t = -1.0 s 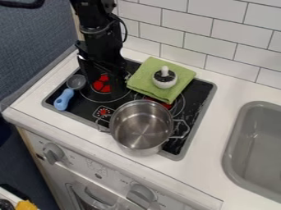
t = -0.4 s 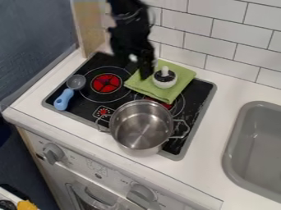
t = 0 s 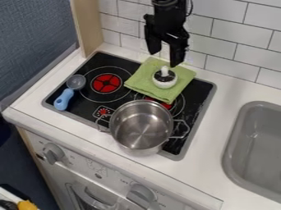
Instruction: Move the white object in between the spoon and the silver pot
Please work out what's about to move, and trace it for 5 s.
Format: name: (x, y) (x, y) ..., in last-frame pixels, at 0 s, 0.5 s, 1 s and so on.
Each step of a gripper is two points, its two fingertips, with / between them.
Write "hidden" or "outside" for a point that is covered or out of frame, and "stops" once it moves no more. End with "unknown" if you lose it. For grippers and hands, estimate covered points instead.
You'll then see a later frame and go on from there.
white toy mushroom: (165, 78) (165, 78) (165, 78) (163, 74) (162, 62) (120, 71) (99, 93) (95, 97) (91, 101) stops
black robot gripper: (153, 54)/(174, 67) (147, 63)/(168, 76) (149, 67)/(165, 78) (152, 67)/(160, 72) (150, 54)/(158, 60) (108, 65)/(115, 70) (87, 86)/(94, 91) (83, 90)/(91, 96) (79, 93)/(88, 100) (78, 86)/(94, 96) (78, 79)/(100, 91)

